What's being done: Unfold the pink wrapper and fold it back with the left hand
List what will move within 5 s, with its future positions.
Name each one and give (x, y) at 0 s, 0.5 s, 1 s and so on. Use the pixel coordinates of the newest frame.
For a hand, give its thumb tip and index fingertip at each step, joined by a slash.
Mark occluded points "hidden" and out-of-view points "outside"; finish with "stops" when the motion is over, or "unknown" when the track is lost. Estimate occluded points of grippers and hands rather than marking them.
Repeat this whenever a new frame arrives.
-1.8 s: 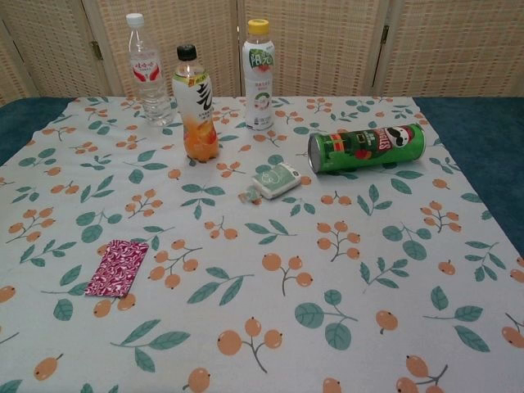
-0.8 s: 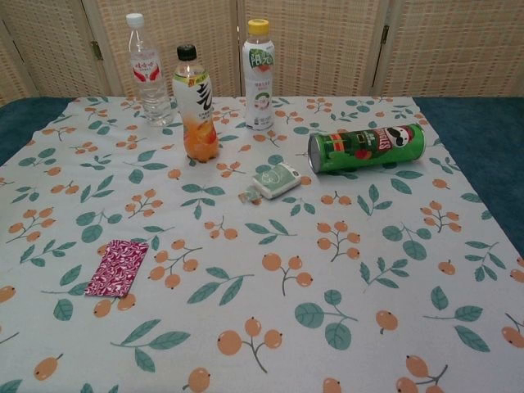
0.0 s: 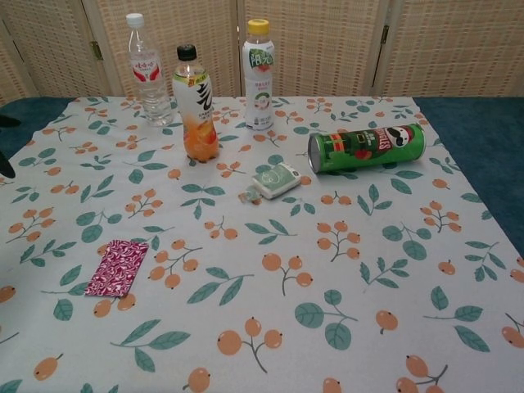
pink patterned card: (117, 268) (117, 268) (117, 268) (117, 268) (115, 268) (109, 266) (107, 266) (107, 266) (93, 266) (59, 266) (42, 266)
pink patterned card: (117, 268) (117, 268) (117, 268) (117, 268) (116, 268) (111, 267) (110, 267) (110, 267) (96, 266) (61, 266) (44, 266)
left robot hand: (0, 229)/(13, 176) (34, 294)/(86, 234) (70, 305)/(115, 251) (80, 314)/(124, 260) (86, 320)/(129, 269) (49, 311)/(91, 262) (73, 307)/(113, 256) (91, 315)/(130, 264) (82, 317)/(120, 266) (46, 314)/(85, 264) (20, 311)/(62, 259)

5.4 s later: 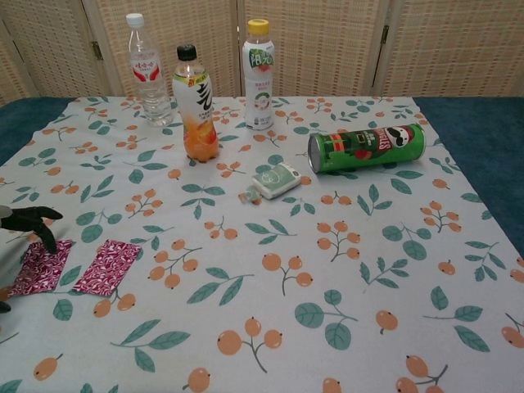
pink patterned card: (42, 266) (42, 266) (42, 266) (43, 265) (45, 263) (46, 262) (50, 253) (53, 245) (54, 242) (55, 240) (64, 232)
left robot hand: (9, 309)/(53, 252) (20, 289)/(65, 226) (22, 289)/(66, 224) (30, 280)/(70, 217) (43, 265)/(80, 206) (44, 270)/(85, 209) (50, 265)/(88, 204) (53, 258)/(92, 196) (51, 260)/(93, 197) (50, 266)/(90, 203) (51, 254)/(88, 194)

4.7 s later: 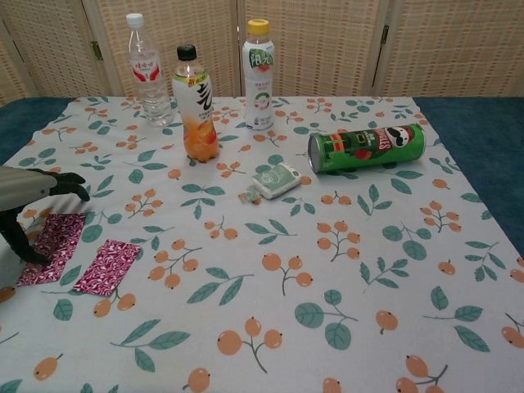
pink patterned card: (58, 237) (67, 228) (67, 228) (68, 227) (74, 216) (77, 210) stops
left robot hand: (49, 263)/(88, 201) (52, 249)/(88, 190) (58, 246)/(94, 188) (58, 251)/(92, 192) (62, 241)/(91, 184) (67, 231)/(93, 176) (65, 223)/(95, 166) (58, 247)/(105, 188) (80, 287)/(126, 230) (87, 291)/(129, 236) (89, 295)/(131, 237)

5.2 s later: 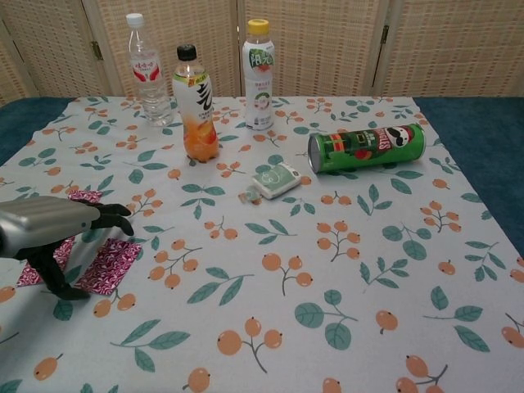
pink patterned card: (108, 266) (109, 266) (113, 264) (98, 244) (79, 214) (66, 192) (70, 206) stops
left robot hand: (88, 296)/(132, 235) (93, 296)/(132, 242) (95, 291)/(130, 239) (84, 267)/(114, 219) (63, 237)/(95, 191) (51, 212)/(84, 170) (48, 222)/(83, 180) (45, 220)/(79, 174) (11, 268)/(47, 217) (24, 284)/(60, 232) (31, 286)/(66, 230)

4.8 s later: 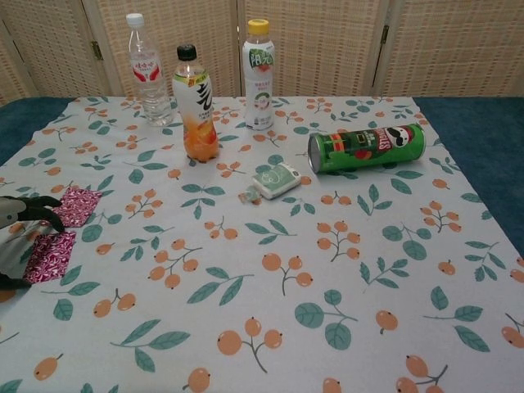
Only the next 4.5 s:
pink patterned card: (50, 258) (50, 259) (50, 260) (48, 260) (47, 260) (51, 234) (63, 212) (69, 205) stops
left robot hand: (30, 284)/(63, 232) (32, 290)/(70, 228) (37, 290)/(71, 234) (34, 288)/(67, 231) (31, 288)/(62, 235) (30, 258)/(60, 210) (43, 228)/(73, 187) (50, 219)/(82, 179) (43, 217)/(77, 169) (26, 190)/(47, 137)

